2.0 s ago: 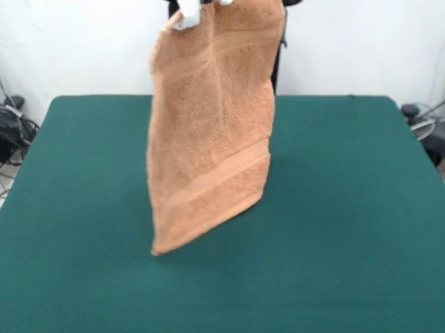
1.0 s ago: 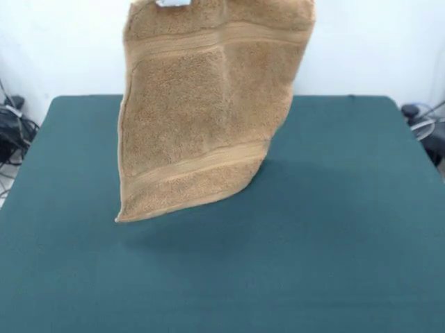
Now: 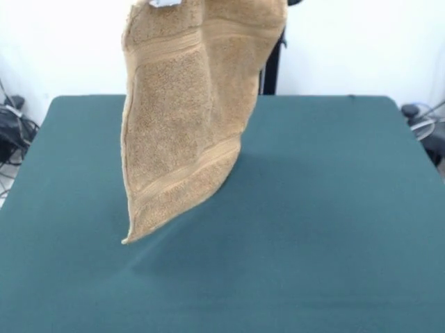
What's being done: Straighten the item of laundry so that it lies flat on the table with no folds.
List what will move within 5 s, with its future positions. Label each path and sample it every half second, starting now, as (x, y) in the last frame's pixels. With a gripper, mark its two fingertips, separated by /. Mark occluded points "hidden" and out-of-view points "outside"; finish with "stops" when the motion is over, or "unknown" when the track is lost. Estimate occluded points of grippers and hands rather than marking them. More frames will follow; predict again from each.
orange towel: (193, 105) (188, 105) (181, 103) (188, 105) (199, 107) (205, 107) (225, 118) (247, 146) (255, 170) (261, 179) (267, 197)
gripper: outside outside outside outside outside outside (222, 2)/(222, 2) (255, 39)/(255, 39) (266, 67)/(266, 67) (286, 71)/(286, 71) (332, 92)/(332, 92)

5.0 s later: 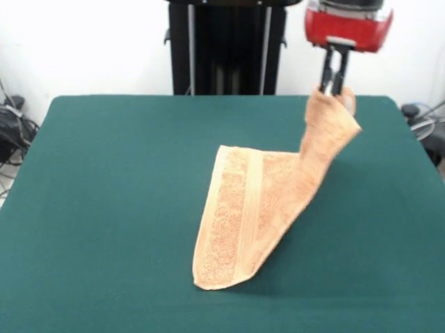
orange towel: (267, 197) (286, 207) (280, 221) (287, 224) stops
gripper: (332, 92)/(332, 92) (356, 125)/(356, 125) (343, 160)/(343, 160) (361, 180)/(338, 173) (374, 180)/(344, 172) (381, 177)/(350, 169) (381, 178)/(350, 170) (369, 192)/(338, 183) (345, 200)/(316, 190) (329, 205)/(301, 194) (327, 208)/(300, 198)

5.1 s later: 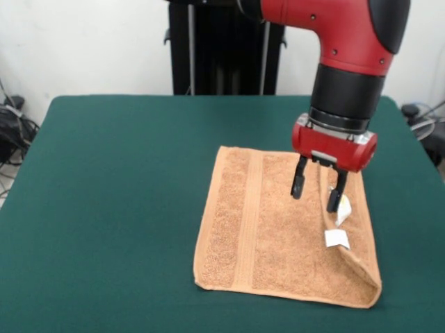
gripper: (328, 210)/(301, 199) (324, 212)/(297, 202) (338, 209)/(312, 200) (355, 198)/(329, 192) (360, 194)/(335, 189) (375, 193)/(350, 188) (363, 184)/(337, 178) (337, 176)/(310, 169) (325, 180)/(299, 172) (316, 194)/(290, 186) (310, 204)/(286, 195)

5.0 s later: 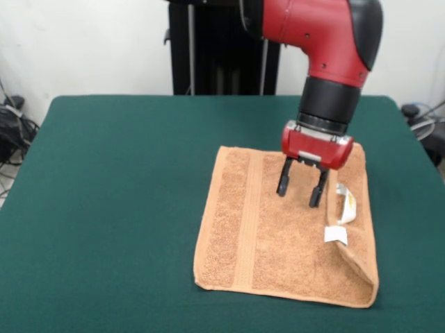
gripper: (310, 204)/(285, 196) (297, 210)/(288, 207) (289, 211)/(289, 211) (291, 214)/(291, 214) (305, 219)/(305, 219) (319, 221)/(319, 221) (328, 222)/(328, 222) (329, 224)/(329, 224) (331, 228)/(331, 228) (333, 229)/(333, 229) (335, 231)/(335, 231)

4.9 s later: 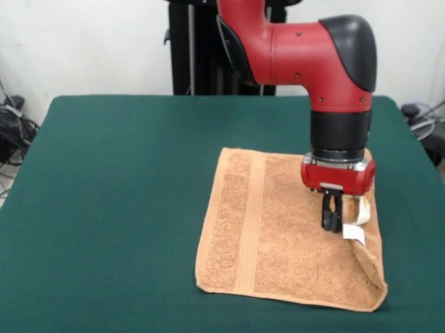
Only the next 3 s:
orange towel: (294, 229) (302, 232) (311, 234) (322, 235) stops
gripper: (334, 230)/(334, 230) (343, 232)/(343, 232) (359, 232)/(359, 232) (383, 230)/(383, 230) (397, 229)/(397, 229) (399, 214)/(399, 214) (402, 188)/(382, 184)

